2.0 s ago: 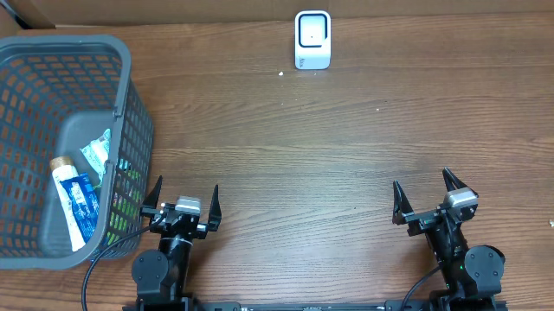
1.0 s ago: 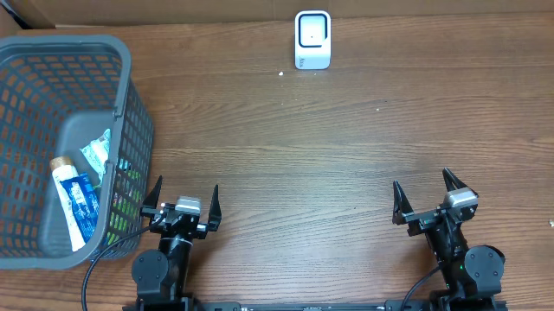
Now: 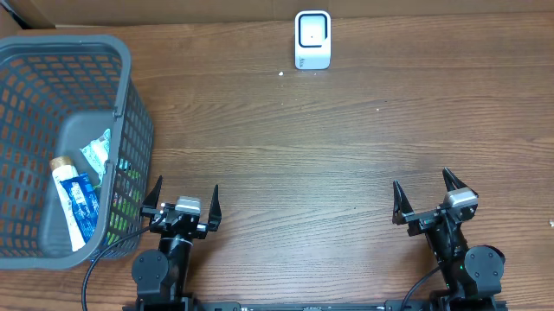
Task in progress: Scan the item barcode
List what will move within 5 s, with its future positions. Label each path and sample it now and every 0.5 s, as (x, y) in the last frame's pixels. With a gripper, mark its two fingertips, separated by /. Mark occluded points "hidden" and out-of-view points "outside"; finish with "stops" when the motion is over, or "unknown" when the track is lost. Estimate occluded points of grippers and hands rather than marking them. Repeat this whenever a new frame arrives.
robot's left gripper: (165, 178)/(212, 186) (165, 178)/(212, 186) (165, 178)/(212, 186) (165, 178)/(212, 186) (165, 178)/(212, 186) (165, 178)/(212, 186) (165, 178)/(212, 186) (165, 178)/(212, 186) (164, 169)/(214, 179) (137, 117)/(195, 125) (154, 75)/(205, 80)
robot's right gripper: (396, 181)/(442, 170) (396, 181)/(442, 170) (396, 181)/(442, 170) (396, 181)/(442, 170) (396, 181)/(442, 170) (396, 181)/(442, 170) (396, 181)/(442, 170) (398, 180)/(445, 170) (393, 179)/(441, 158) (398, 121)/(449, 95) (379, 111)/(420, 92)

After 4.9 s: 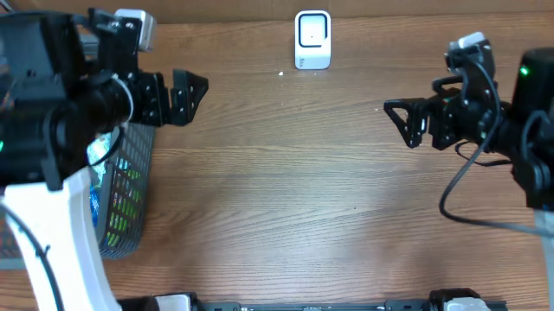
green snack bag: (119, 204) (119, 204) (119, 204) (119, 204) (105, 181) (69, 124) (188, 116) (281, 139) (296, 144) stops
robot's left gripper: (149, 77)/(202, 83) (56, 122)/(106, 93) (35, 178)/(74, 146) (87, 206)/(117, 180) (113, 198)/(114, 198) (42, 120)/(42, 120) (195, 85)/(195, 85) (268, 139)/(269, 139) (249, 125)/(268, 123) (93, 110)/(113, 100) (37, 207)/(50, 189)
robot's right gripper: (386, 107)/(430, 87) (369, 113)/(404, 94) (368, 121)/(403, 104) (368, 121)/(403, 104) (368, 121)/(403, 104) (368, 119)/(403, 103) (368, 118)/(403, 100) (369, 118)/(403, 100) (369, 118)/(403, 101) (369, 121)/(403, 105) (369, 120)/(403, 106)

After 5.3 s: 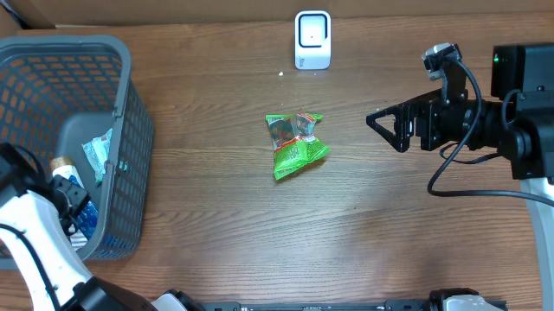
blue snack packet: (78, 210) (83, 203) (87, 195) (88, 121) (173, 106) (243, 134) (261, 158) stops
robot's left gripper: (65, 221)/(78, 204) (84, 241)/(104, 214) (102, 213)/(103, 213) (57, 127)/(57, 127) (191, 108)/(191, 108) (257, 158)/(257, 158) (248, 167)/(263, 160) (172, 80)/(195, 71) (19, 145)/(48, 122) (76, 169)/(99, 154) (102, 178)/(121, 166)

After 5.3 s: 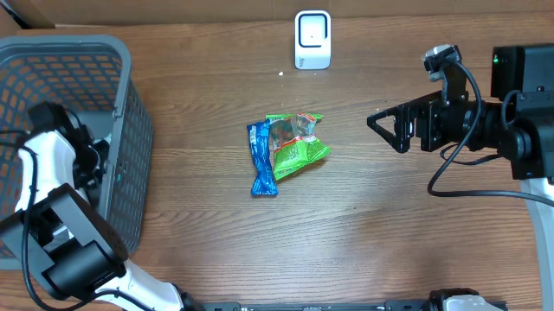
small teal packet: (103, 158) (148, 153) (194, 149) (231, 148) (233, 155) stops
white tube with gold cap: (74, 203) (74, 203) (74, 203) (74, 203) (74, 203) (74, 203) (74, 203) (74, 203) (76, 201) (77, 192) (110, 45)
robot's left gripper: (108, 177)/(114, 173) (51, 97)/(58, 93) (198, 110)/(205, 108) (221, 167)/(234, 163) (209, 136)/(235, 128) (89, 116)/(124, 99) (30, 197)/(54, 174) (49, 212)/(78, 188) (65, 221)/(94, 201) (82, 195)/(82, 195) (110, 49)/(111, 49)

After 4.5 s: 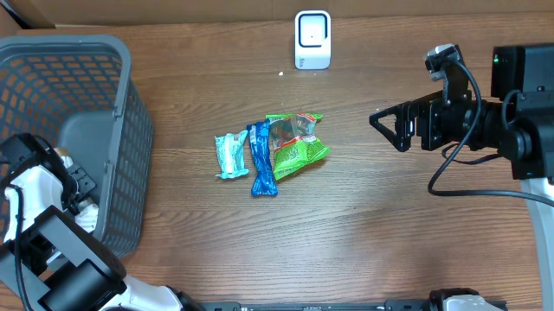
white tube with gold cap: (77, 192) (110, 45) (256, 96) (373, 138) (374, 138) (371, 129) (367, 76) (351, 30) (344, 23) (333, 19) (326, 16)
robot's left gripper: (82, 195)/(82, 195) (110, 49)/(111, 49) (356, 143)/(356, 143) (285, 22)/(323, 25) (178, 44)/(220, 36) (161, 52)/(211, 41) stops
robot's right gripper: (372, 121)/(408, 107) (372, 118)/(408, 104) (487, 101)/(535, 130) (433, 109)/(471, 127) (370, 144)/(392, 149) (374, 146)/(376, 146) (368, 96)/(369, 96) (359, 43)/(359, 43) (340, 32)/(340, 32) (349, 3)/(349, 2) (329, 31)/(329, 31)

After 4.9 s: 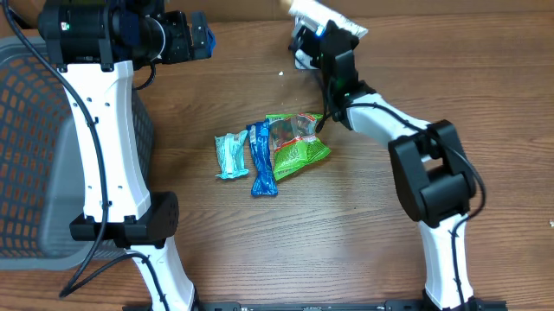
white tube with gold cap: (325, 16) (331, 16) (338, 16) (338, 12) (347, 19) (414, 79) (472, 134) (488, 159) (493, 168) stops
robot's right gripper: (331, 26)/(331, 26) (332, 21)/(332, 21) (354, 19)/(354, 19) (344, 24)/(344, 24) (336, 10)/(336, 10) (402, 47)/(402, 47) (478, 135)/(478, 135) (471, 144)/(494, 173) (392, 89)/(419, 102) (302, 138)/(329, 145) (291, 140)/(311, 149)

